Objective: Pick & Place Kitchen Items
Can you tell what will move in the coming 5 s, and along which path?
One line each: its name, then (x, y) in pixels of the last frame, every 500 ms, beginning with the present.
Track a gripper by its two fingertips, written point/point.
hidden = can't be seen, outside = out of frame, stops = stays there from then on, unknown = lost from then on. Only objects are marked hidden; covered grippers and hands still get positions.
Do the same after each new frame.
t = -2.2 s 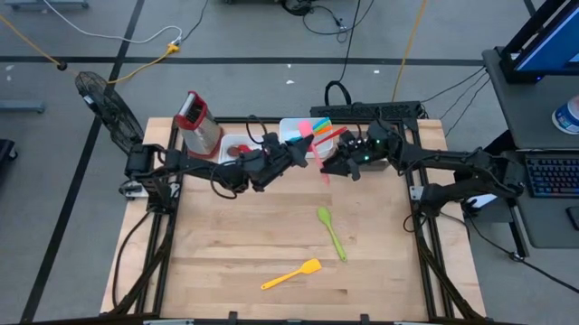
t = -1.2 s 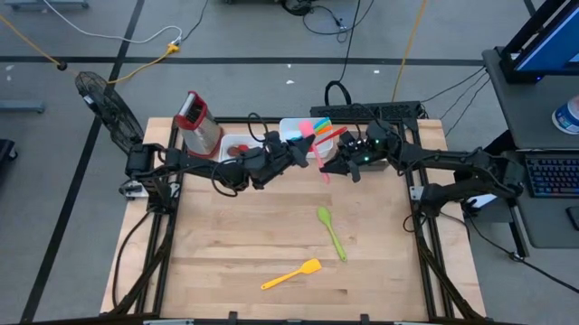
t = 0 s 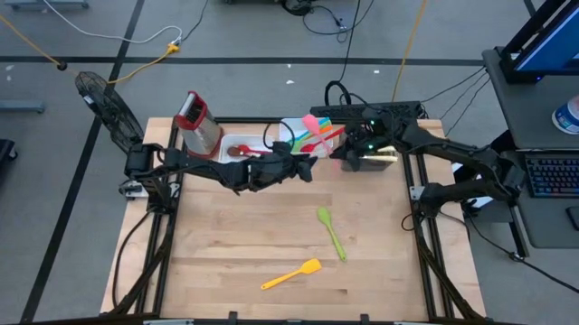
pink spatula: (322, 141) (329, 122) (321, 116) (321, 120) (314, 129) (309, 133) (306, 135) stops
robot's left gripper: (310, 152)/(317, 155) (312, 174)/(318, 177) (301, 171)/(306, 175) (284, 155)/(290, 161) (277, 150)/(284, 156) (275, 151)/(282, 157) (275, 148)/(282, 154) (274, 150)/(281, 157) (275, 151)/(282, 158) stops
robot's right gripper: (329, 155)/(329, 154) (343, 125)/(344, 123) (338, 109)/(338, 108) (333, 111)/(333, 111) (324, 121)/(323, 120) (317, 125)/(316, 123) (317, 126)/(314, 122) (320, 124)/(317, 119) (323, 125)/(319, 119) (329, 135)/(329, 128) (321, 166)/(322, 157)

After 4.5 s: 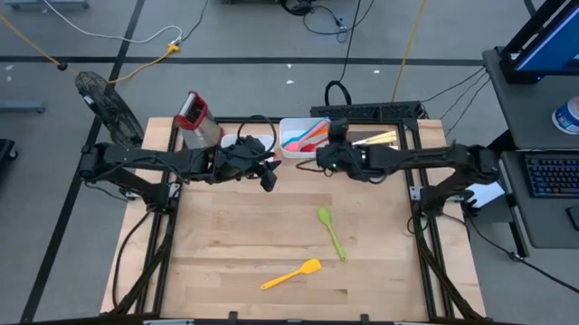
yellow spatula: (293, 274) (293, 274) (293, 274) (293, 274) (293, 274) (293, 274) (293, 274) (293, 273) (292, 265) (288, 248) (287, 240)
robot's left gripper: (275, 152)/(282, 159) (275, 154)/(282, 162) (279, 173)/(284, 182) (278, 208)/(280, 219) (277, 226)/(278, 236) (286, 246)/(288, 257) (299, 262)/(302, 273) (293, 268)/(297, 278) (291, 260)/(295, 270) (282, 243)/(288, 252) (279, 230)/(285, 237)
robot's right gripper: (329, 135)/(329, 128) (321, 166)/(322, 157) (322, 190)/(324, 181) (320, 209)/(322, 199) (332, 195)/(334, 185) (345, 191)/(346, 182) (350, 190)/(351, 180) stops

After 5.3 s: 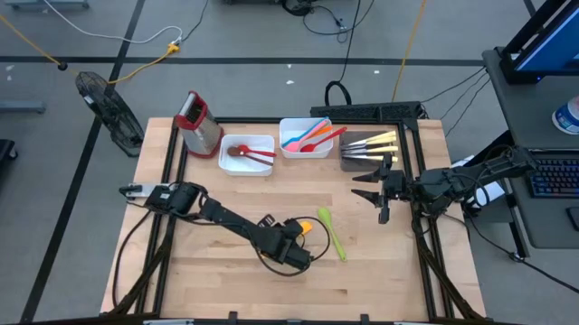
robot's left gripper: (279, 232)/(285, 239) (283, 235)/(284, 235) (283, 236)/(283, 236) (282, 233)/(283, 233) (280, 229)/(284, 233) (280, 226)/(289, 235) (266, 245)/(274, 255) (264, 242)/(274, 253) (287, 225)/(298, 238) (295, 217)/(305, 230) (291, 221)/(301, 233)

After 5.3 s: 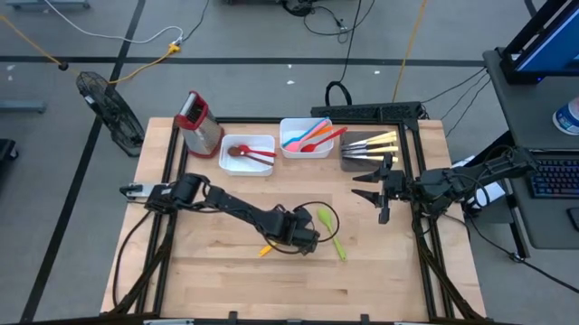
yellow spatula: (284, 235) (287, 234) (299, 212) (311, 189) (323, 164) (331, 139) (332, 134) (330, 127) (333, 126) (336, 125) (338, 138)
robot's left gripper: (292, 220)/(300, 229) (294, 221)/(295, 222) (297, 215)/(298, 215) (309, 185)/(310, 185) (336, 143)/(336, 144) (341, 118)/(342, 118) (341, 111)/(341, 111) (338, 106)/(339, 106) (333, 101)/(336, 103) (306, 105)/(314, 113) (291, 135)/(298, 144)
robot's right gripper: (352, 189)/(353, 179) (352, 189)/(353, 179) (352, 189)/(353, 179) (352, 189)/(353, 179) (352, 173)/(355, 165) (336, 159)/(339, 151) (328, 148)/(329, 141) (321, 139)/(322, 136) (324, 134)/(324, 134) (332, 137)/(332, 136) (341, 149)/(341, 149)

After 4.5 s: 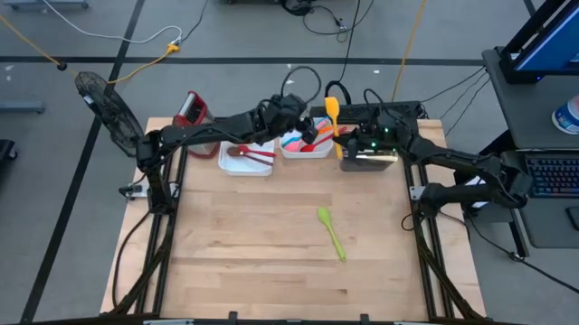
yellow spatula: (336, 125) (338, 138) (334, 124) (325, 117) (317, 115) (314, 121) (312, 127) (308, 130) (306, 132) (305, 134) (303, 136)
robot's left gripper: (306, 105)/(314, 113) (291, 135)/(298, 144) (287, 147)/(293, 157) (280, 117)/(288, 127) (288, 117)/(294, 127) (266, 127)/(271, 135) (251, 138)/(256, 145) (253, 145)/(257, 152) (254, 150)/(258, 158) stops
robot's right gripper: (332, 137)/(332, 136) (341, 149)/(341, 149) (341, 133)/(341, 132) (334, 113)/(334, 112) (325, 109)/(324, 108) (321, 117)/(320, 117) (323, 122)/(322, 122) (316, 125)/(315, 124) (311, 126)/(309, 124) stops

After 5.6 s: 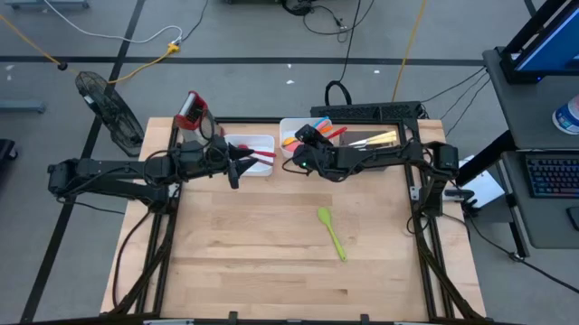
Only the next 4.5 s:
robot's left gripper: (254, 150)/(258, 158) (254, 150)/(258, 158) (254, 150)/(258, 158) (254, 150)/(258, 158) (254, 150)/(258, 158) (254, 149)/(258, 157) (254, 150)/(258, 158) (254, 157)/(258, 166) stops
robot's right gripper: (315, 132)/(310, 127) (327, 135)/(321, 130) (335, 127)/(331, 121) (322, 158)/(322, 149) (329, 197)/(329, 188) (332, 211)/(334, 202) (324, 220)/(329, 212) (332, 227)/(339, 222) (328, 230)/(335, 224) (338, 232)/(344, 228)

